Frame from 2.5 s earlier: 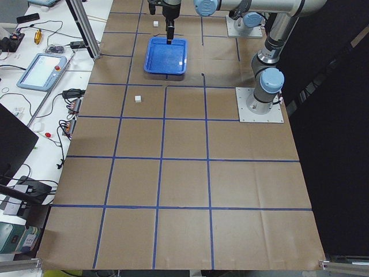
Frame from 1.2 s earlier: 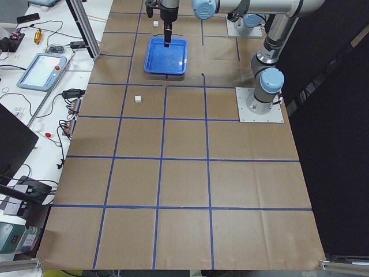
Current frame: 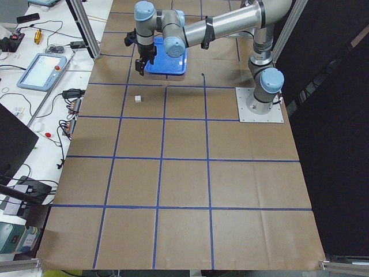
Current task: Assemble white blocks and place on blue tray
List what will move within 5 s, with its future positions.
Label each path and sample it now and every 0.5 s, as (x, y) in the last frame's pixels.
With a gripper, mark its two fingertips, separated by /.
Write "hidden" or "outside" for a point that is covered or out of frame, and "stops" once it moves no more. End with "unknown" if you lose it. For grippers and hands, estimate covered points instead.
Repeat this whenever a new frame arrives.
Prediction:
small white block: (138, 99) (138, 99) (138, 99) (138, 99) (138, 99) (138, 99) (137, 99) (137, 100) (137, 95) (142, 81) (151, 60)
robot's left gripper: (143, 75)/(152, 65) (134, 86)/(148, 80) (129, 88)/(145, 85) (128, 90)/(144, 88) (128, 96)/(143, 94) (129, 99)/(144, 97) (131, 100)/(144, 98) (134, 100)/(140, 99) (134, 97)/(140, 96) (138, 83)/(144, 82) (149, 61)/(155, 61)
robot's right gripper: outside outside outside outside outside outside outside outside (163, 8)/(151, 8) (162, 17)/(151, 17) (163, 22)/(151, 22)

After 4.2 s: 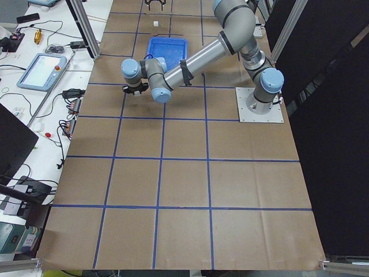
small white block: (137, 93) (146, 72) (152, 58) hidden hidden (168, 58) stops
small white block: (156, 24) (156, 24) (156, 24) (156, 24) (156, 24) (156, 24) (155, 20) (154, 15) hidden hidden hidden
robot's left gripper: (135, 93)/(141, 92) (142, 73)/(147, 73) (155, 57)/(160, 58) (164, 56)/(169, 56) (167, 58)/(172, 58) (167, 57)/(172, 57) (167, 57)/(172, 56) (167, 58)/(172, 58) (165, 57)/(174, 57) (167, 51)/(181, 49) (174, 47)/(189, 43)
robot's right gripper: (163, 12)/(151, 12) (162, 19)/(150, 19) (163, 24)/(152, 23) (163, 25)/(152, 25) (162, 26)/(154, 26) (161, 27)/(156, 26) (159, 25)/(155, 25) (157, 19)/(153, 18) (162, 12)/(157, 12) (169, 17)/(164, 17) (171, 24)/(166, 24)

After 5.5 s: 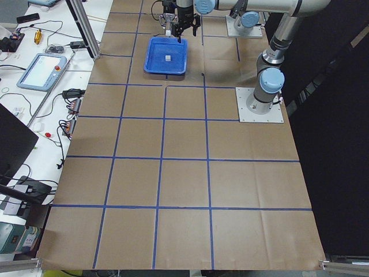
small white block: (168, 33) (168, 39) (168, 44) (168, 50) (168, 51) (168, 52) (167, 53) stops
robot's left gripper: (180, 43)/(194, 37) (182, 41)/(191, 34) (181, 42)/(184, 32) (180, 43)/(180, 33) stops
robot's right gripper: (171, 35)/(166, 34) (169, 44)/(164, 43) (170, 50)/(165, 49) (171, 52)/(166, 52) (172, 53)/(167, 53) (171, 53)/(167, 53) (171, 56)/(166, 55) (172, 57)/(167, 57) (172, 57)/(167, 57) (175, 56)/(163, 55) (172, 49)/(159, 47)

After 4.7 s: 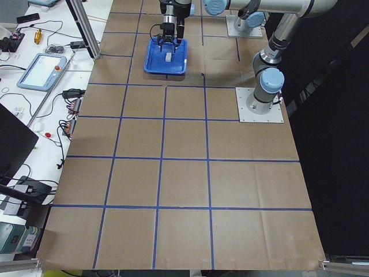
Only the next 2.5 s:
robot's right gripper: (174, 54)/(162, 53) (170, 45)/(158, 43) (167, 35)/(158, 29) (169, 20)/(166, 14) (173, 5)/outside outside

